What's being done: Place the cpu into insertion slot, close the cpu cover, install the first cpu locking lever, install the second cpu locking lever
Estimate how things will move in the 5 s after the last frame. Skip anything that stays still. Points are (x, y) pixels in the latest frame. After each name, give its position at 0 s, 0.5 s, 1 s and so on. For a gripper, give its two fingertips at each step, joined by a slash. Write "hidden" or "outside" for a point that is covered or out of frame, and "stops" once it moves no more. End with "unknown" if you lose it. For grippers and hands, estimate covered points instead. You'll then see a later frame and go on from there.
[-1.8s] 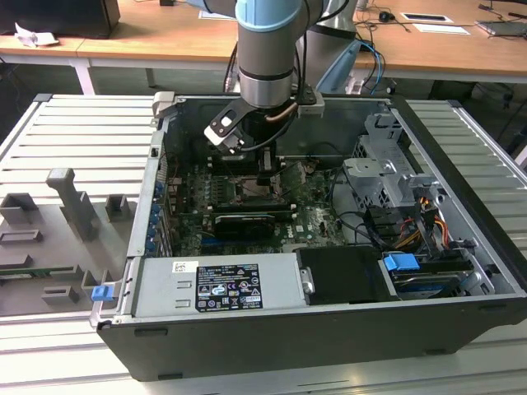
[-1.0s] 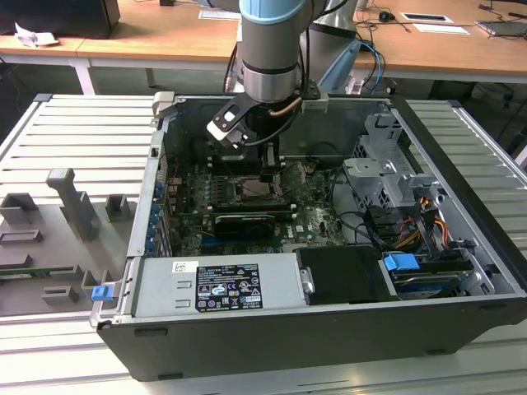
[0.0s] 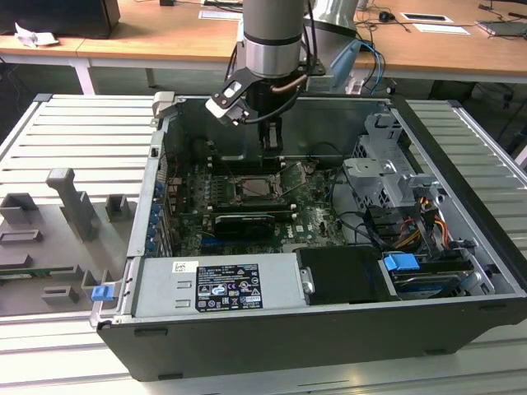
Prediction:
gripper: (268, 170)/(268, 170) (269, 169)/(269, 169) (274, 168)/(274, 168) (274, 165)/(274, 165) (277, 165)/(277, 165) (281, 165)/(281, 165) (291, 165)/(291, 165) (296, 166)/(296, 166) (304, 169)/(304, 169) (306, 170)/(306, 170) (312, 171)/(312, 170)

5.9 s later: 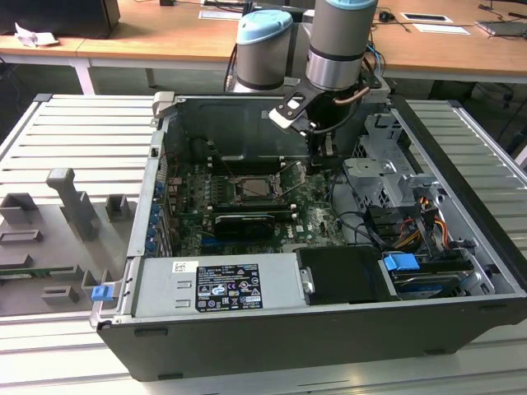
metal CPU cover: (291, 179) (290, 178) (288, 177) (287, 176) (286, 175) (285, 175) (283, 175) (282, 174) (279, 174) (277, 174) (275, 174)
gripper: (313, 175)/(313, 175) (308, 175)/(308, 175) (305, 175)/(305, 175) (303, 175)/(303, 175) (302, 175)/(302, 175) (300, 176)/(300, 175) (298, 176)/(298, 175) (296, 176)/(296, 175) (293, 176)/(293, 175) (291, 176)/(291, 176) (288, 176)/(288, 176)

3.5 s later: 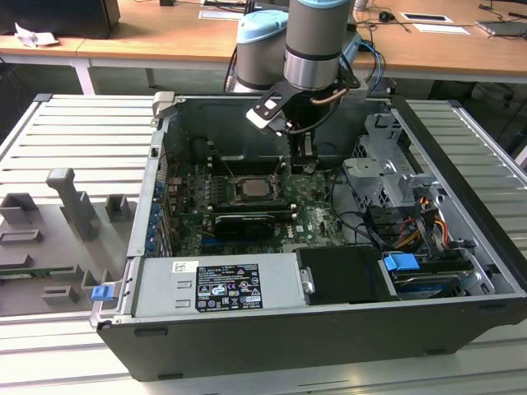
metal CPU cover: (282, 174) (279, 174) (277, 174) (275, 174) (273, 174) (269, 175) (264, 179) (258, 185) stops
gripper: (296, 176)/(296, 175) (293, 176)/(293, 175) (291, 176)/(291, 176) (288, 176)/(288, 176) (282, 178)/(282, 178) (278, 182)/(278, 182) (271, 183)/(271, 183) (260, 183)/(260, 183) stops

